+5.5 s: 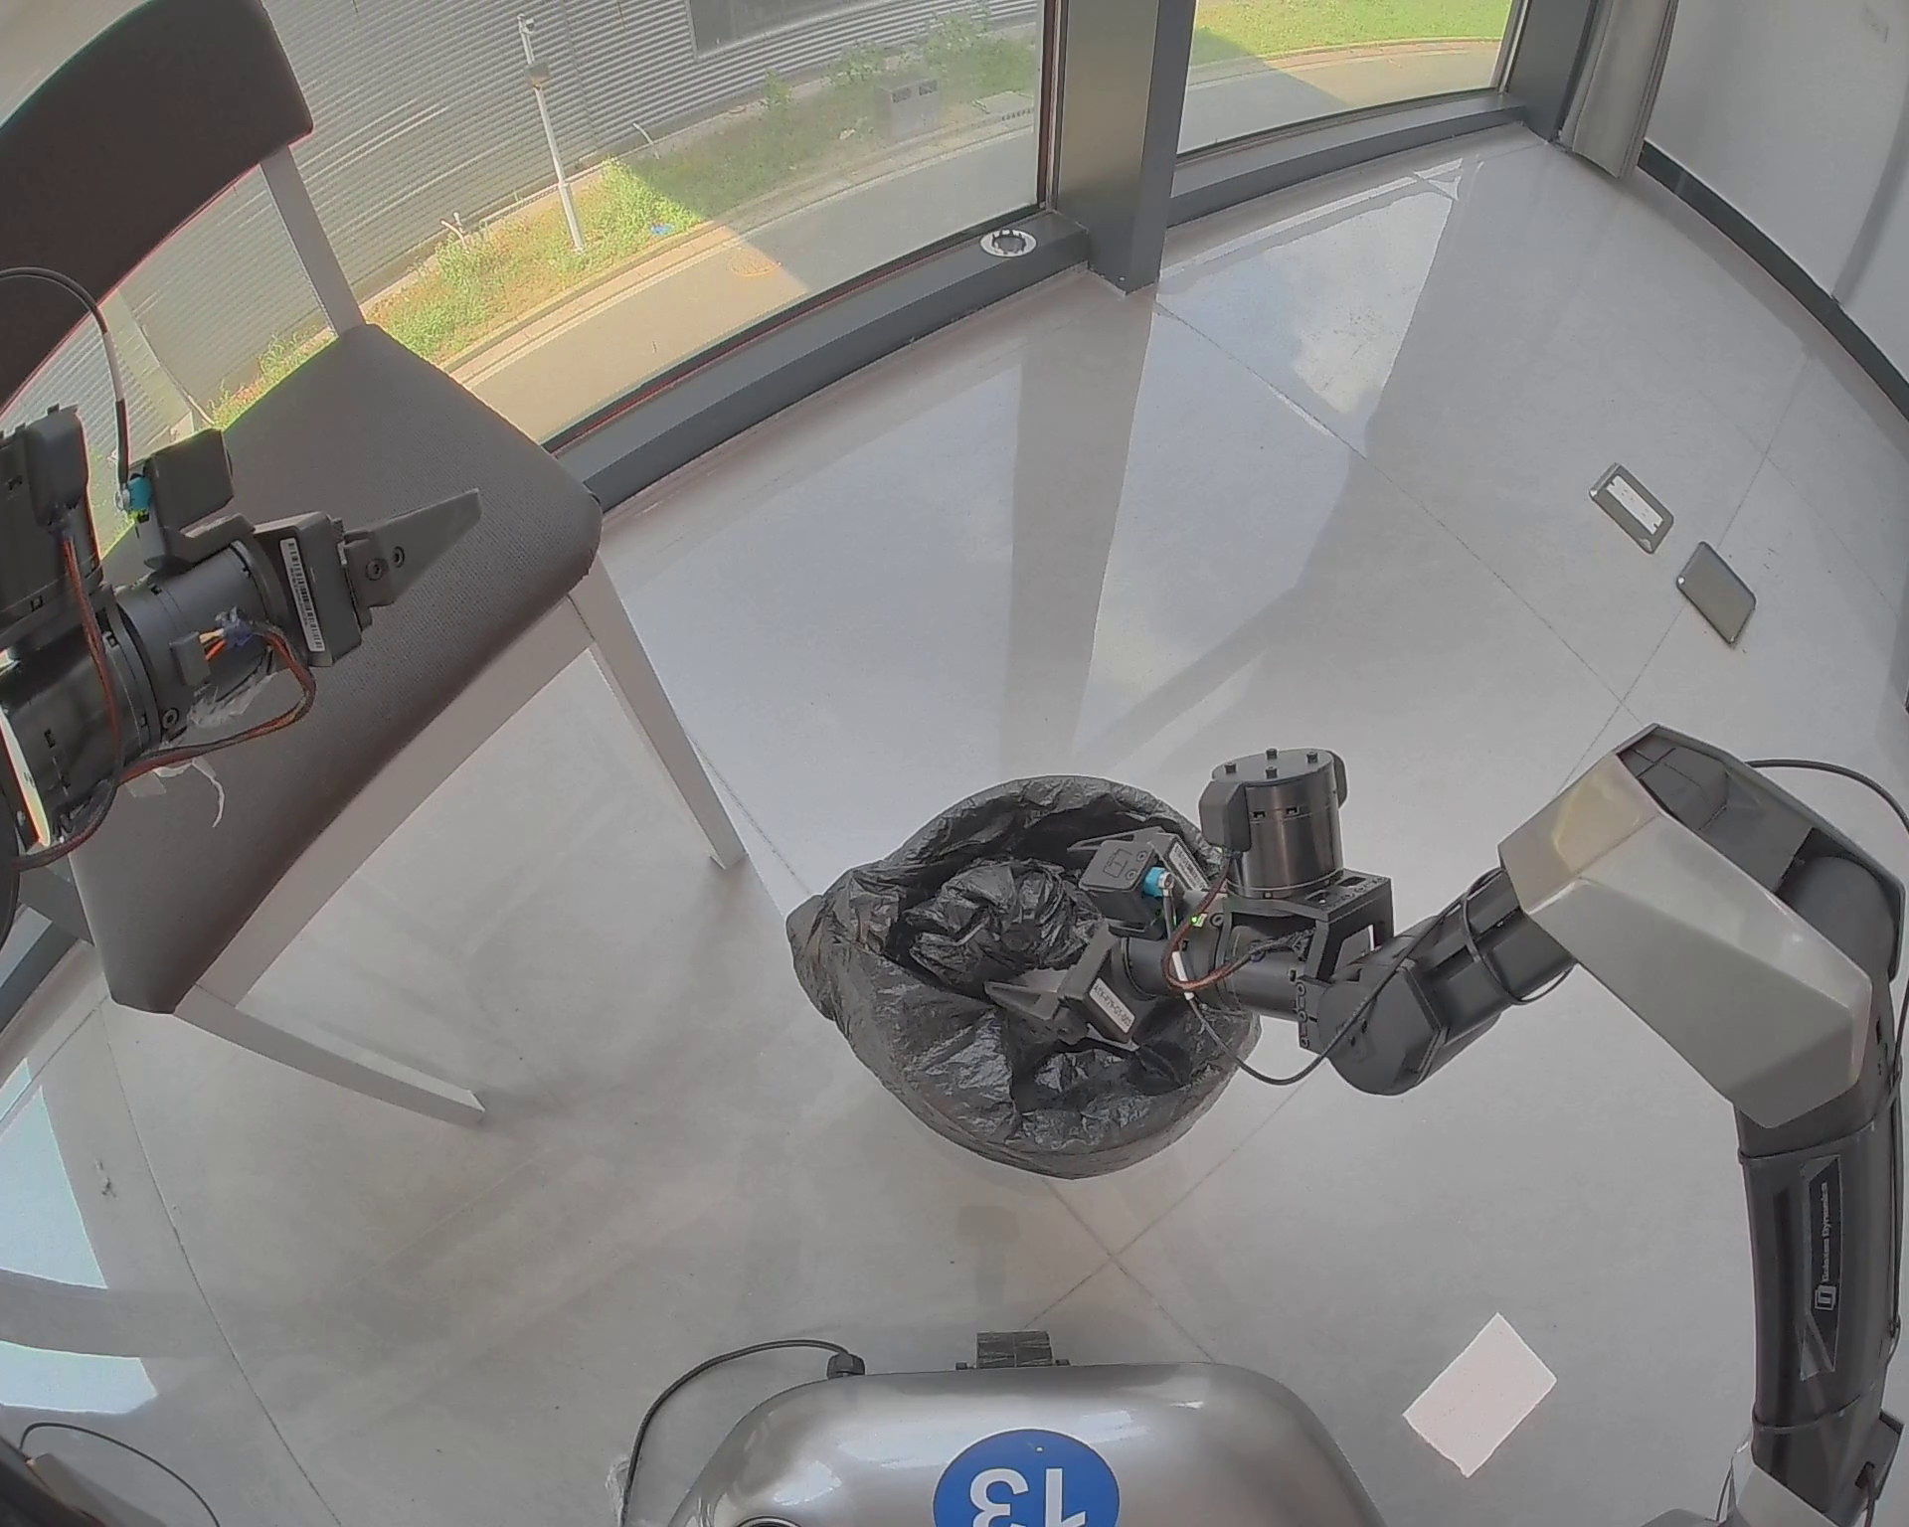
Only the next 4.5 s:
robot's left gripper: (344, 530)/(476, 515) (345, 544)/(477, 530) (335, 611)/(469, 609) (178, 705)/(311, 700) outside outside (39, 1242)/(167, 1325) (165, 1300)/(309, 1415) (64, 1260)/(204, 1325) (56, 1255)/(192, 1317)
robot's right gripper: (994, 982)/(1075, 858) (1028, 908)/(1118, 781) (1245, 796)/(1372, 677) (1728, 852)/(1837, 771) outside (1841, 1263)/outside (1809, 1280)/(1894, 1212) (1797, 1292)/(1882, 1221) (1786, 1307)/(1874, 1224) (1786, 1303)/(1888, 1215)

